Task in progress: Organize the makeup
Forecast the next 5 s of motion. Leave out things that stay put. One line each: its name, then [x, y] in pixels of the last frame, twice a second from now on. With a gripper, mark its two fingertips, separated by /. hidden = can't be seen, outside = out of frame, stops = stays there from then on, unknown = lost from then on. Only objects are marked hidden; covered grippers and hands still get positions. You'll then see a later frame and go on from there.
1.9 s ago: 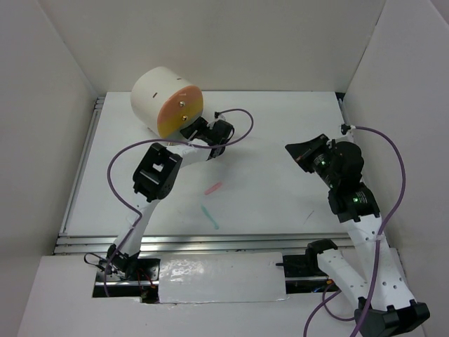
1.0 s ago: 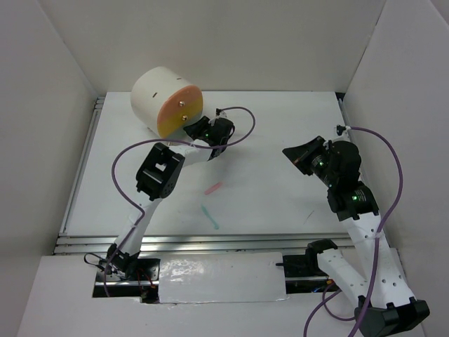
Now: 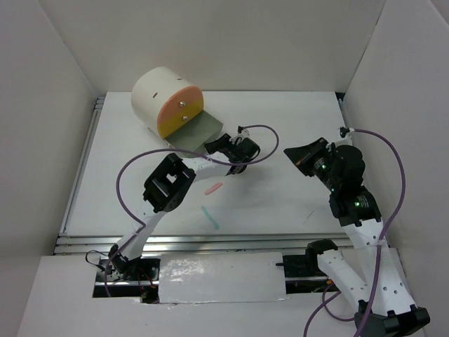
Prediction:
pink makeup stick: [213, 188] [213, 188] [213, 188] [213, 188] [213, 188] [213, 187] [213, 169] hidden [194, 134] stops
robot's left gripper: [205, 145]/[209, 148] [201, 141]/[217, 152] [212, 158]/[234, 169] [202, 183]/[220, 193] [211, 186]/[218, 190] [212, 184]/[215, 186] [213, 165]/[216, 168] [189, 121]/[195, 124] [180, 125]/[203, 132] [188, 205]/[213, 199] [199, 221]/[222, 213]
robot's right gripper: [286, 148]/[286, 149] [284, 149]/[285, 149] [280, 140]/[293, 151] [277, 138]/[291, 150] [279, 138]/[293, 149] [280, 137]/[294, 149] [279, 136]/[292, 148] [277, 134]/[290, 146] [277, 135]/[291, 145] [269, 144]/[284, 156] [264, 148]/[279, 158]

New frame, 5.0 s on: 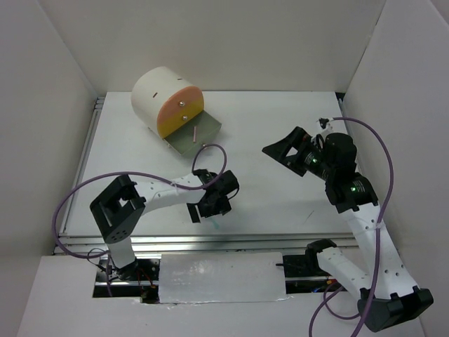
teal makeup spatula: [210, 217] [211, 217] [229, 198] [229, 198] [229, 198] [226, 201] [225, 200] [218, 194] hidden hidden hidden
robot's left gripper: [199, 221]/[222, 213] [212, 225]/[214, 224] [217, 182]/[218, 181] [209, 189]/[232, 184] [223, 206]/[242, 193] [226, 208]/[230, 205] [225, 205]/[227, 204] [217, 199]/[219, 198] [209, 154]/[212, 154] [195, 123]/[197, 124] [179, 117]/[200, 123]
robot's right gripper: [264, 148]/[279, 158] [258, 152]/[274, 160] [258, 151]/[275, 158] [262, 149]/[280, 158] [269, 149]/[288, 158] [268, 149]/[288, 156] [268, 149]/[288, 156] [268, 149]/[288, 156] [267, 149]/[287, 156] [263, 149]/[283, 155] [261, 144]/[281, 151]

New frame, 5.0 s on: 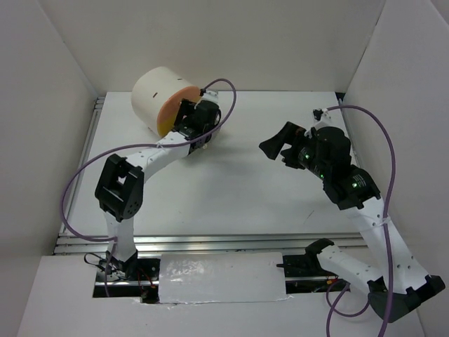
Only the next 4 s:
grey-green drawer with metal knob: [193, 134] [193, 134] [192, 134] [189, 132] [185, 130] [182, 128] stops
robot's left gripper: [179, 116]/[200, 122] [146, 126]/[175, 118] [140, 166]/[167, 158] [140, 171]/[167, 163] [143, 173]/[170, 165] [144, 175]/[171, 168] [145, 175]/[173, 169] [134, 127]/[162, 120] [109, 143]/[138, 133]
robot's right gripper: [261, 143]/[281, 150] [239, 158]/[239, 158] [213, 144]/[213, 144] [202, 142]/[202, 142] [196, 138]/[196, 138] [188, 129]/[189, 130] [196, 136]/[200, 146] [246, 97]/[267, 108] [343, 141]/[370, 150]

